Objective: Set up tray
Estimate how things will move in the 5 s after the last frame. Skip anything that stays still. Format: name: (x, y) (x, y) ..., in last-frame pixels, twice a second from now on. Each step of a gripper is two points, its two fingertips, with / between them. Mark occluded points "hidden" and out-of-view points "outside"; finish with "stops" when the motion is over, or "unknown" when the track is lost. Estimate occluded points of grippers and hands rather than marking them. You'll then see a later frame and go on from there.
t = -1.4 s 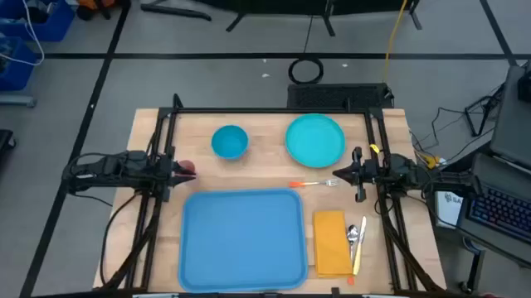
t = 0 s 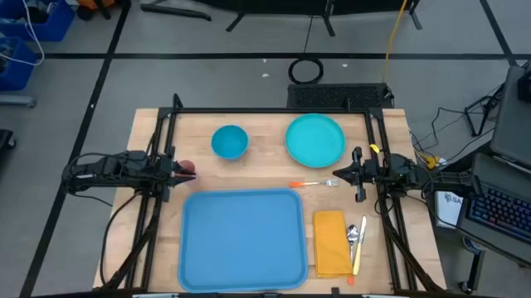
robot's right gripper: (330, 175)/(330, 175) (330, 175)/(330, 175) (330, 175)/(330, 175) (331, 175)/(331, 175) (331, 175)/(331, 175) (333, 170)/(333, 170) (333, 171)/(333, 171) (329, 163)/(329, 163) (321, 155)/(322, 153) (312, 166)/(313, 160) (305, 164)/(307, 158)

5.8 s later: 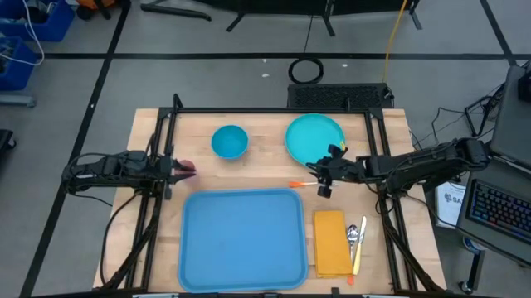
teal plate: (315, 140) (315, 140) (315, 140) (315, 140) (319, 141) (318, 144) (300, 158) (282, 172) (267, 188) (258, 208) (250, 227)
robot's right gripper: (309, 172)/(311, 166) (314, 176)/(316, 170) (315, 170)/(317, 164) (312, 167)/(314, 162) (314, 164)/(314, 164) (308, 165)/(308, 164) (293, 174)/(293, 174) (288, 199)/(288, 199) (268, 229)/(268, 229) (266, 252)/(266, 252) (265, 261)/(265, 261)

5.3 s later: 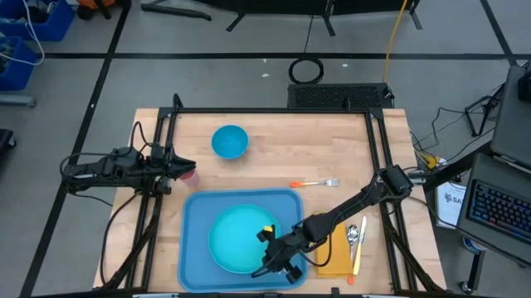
robot's left gripper: (197, 163)/(197, 166) (197, 163)/(197, 166) (197, 163)/(197, 166) (197, 163)/(197, 166) (197, 163)/(197, 166) (197, 163)/(197, 166) (202, 161)/(203, 164) (212, 153)/(215, 162) (219, 154)/(224, 164) (222, 150)/(226, 159) (224, 148)/(227, 158)
robot's right gripper: (264, 267)/(264, 267) (267, 268)/(267, 268) (265, 272)/(264, 270) (264, 271)/(263, 269) (249, 239)/(247, 235) (240, 205)/(237, 193) (238, 209)/(234, 197) (243, 211)/(239, 198) (248, 214)/(244, 202) (251, 222)/(246, 210) (251, 223)/(247, 210)

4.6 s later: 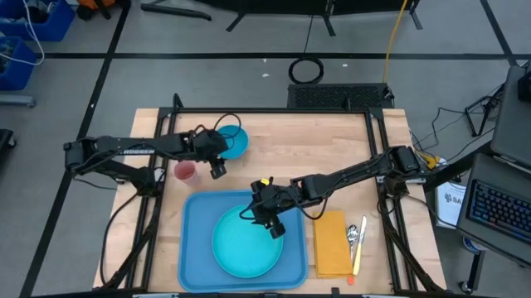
blue bowl: (230, 142) (230, 142) (231, 142) (226, 140) (223, 140) (225, 151) (229, 166) (233, 187) (237, 208) (241, 227) (245, 235)
robot's left gripper: (222, 149)/(226, 159) (224, 149)/(227, 158) (225, 152)/(227, 159) (225, 152)/(227, 159) (227, 155)/(227, 156) (228, 167)/(228, 167) (232, 186)/(232, 186) (232, 211)/(232, 211) (232, 237)/(232, 237) (236, 247)/(235, 247) (236, 253)/(236, 253)
robot's right gripper: (251, 223)/(246, 210) (251, 223)/(247, 210) (250, 223)/(246, 210) (250, 223)/(246, 210) (250, 223)/(246, 210) (250, 221)/(246, 208) (262, 209)/(260, 195) (278, 198)/(277, 183) stops

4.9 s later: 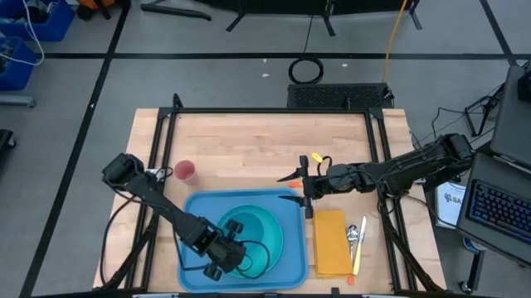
robot's left gripper: (237, 252)/(237, 252) (237, 256)/(237, 256) (237, 258)/(237, 259) (237, 260)/(236, 262) (239, 261)/(237, 263) (240, 258)/(236, 266) (235, 243)/(231, 254) (209, 190)/(210, 201) (193, 173)/(196, 184) (180, 171)/(183, 181) (183, 175)/(185, 184)

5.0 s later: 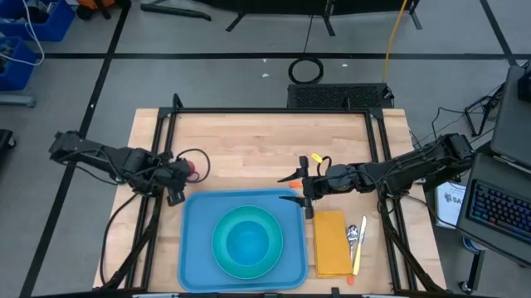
pink cup: (187, 173) (187, 173) (187, 173) (187, 173) (190, 170) (205, 169) (226, 170) (248, 180) (262, 188) (272, 196) (279, 200)
robot's left gripper: (183, 175)/(185, 184) (182, 173)/(185, 182) (182, 172)/(185, 181) (185, 176)/(185, 177) (191, 176)/(191, 176) (200, 171)/(200, 171) (222, 177)/(222, 177) (242, 186)/(242, 186) (257, 196)/(257, 196) (265, 202)/(265, 202) (272, 205)/(272, 205)
robot's right gripper: (278, 196)/(277, 182) (278, 196)/(277, 182) (278, 196)/(277, 182) (278, 196)/(277, 182) (278, 196)/(277, 182) (278, 194)/(277, 180) (278, 194)/(277, 180) (278, 180)/(280, 166) (284, 159)/(291, 148) (293, 150)/(301, 139) (293, 150)/(301, 140)

